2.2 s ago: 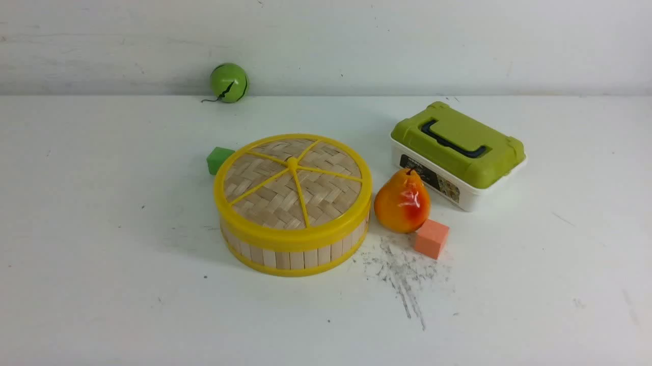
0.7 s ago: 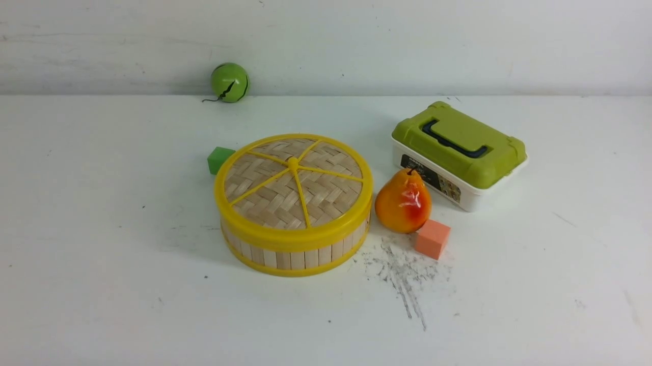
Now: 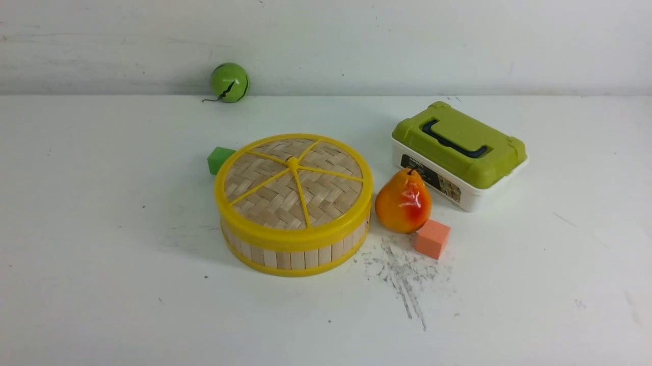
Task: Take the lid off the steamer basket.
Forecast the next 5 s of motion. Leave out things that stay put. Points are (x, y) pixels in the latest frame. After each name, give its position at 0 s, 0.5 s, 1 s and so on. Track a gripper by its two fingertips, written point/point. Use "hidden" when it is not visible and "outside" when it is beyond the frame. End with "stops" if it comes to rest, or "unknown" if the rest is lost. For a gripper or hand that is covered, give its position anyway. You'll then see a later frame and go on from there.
woven steamer lid with yellow rim: (293, 187) (293, 187) (293, 187) (293, 187) (293, 187) (293, 187) (293, 187) (217, 85) (177, 82) (160, 143) (144, 204)
robot's left gripper: outside outside (46, 263)/(46, 263) (217, 176)/(217, 176) (269, 132)/(278, 133) (282, 146)/(308, 148) (294, 162)/(303, 165) (252, 72)/(262, 74) (63, 75)/(75, 75) (124, 199)/(134, 197) (105, 132)/(119, 129)

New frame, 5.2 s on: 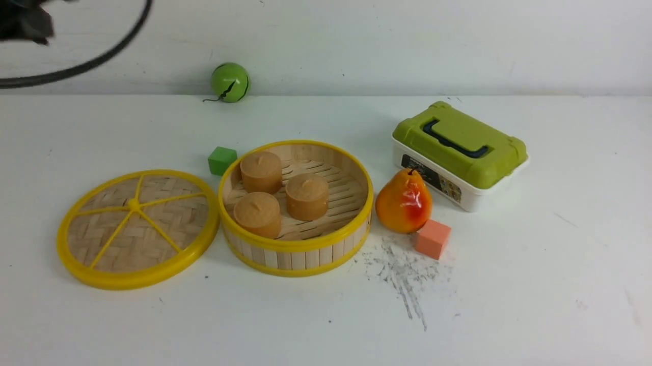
robot's left gripper: (46, 31)/(46, 31) outside outside outside outside stops

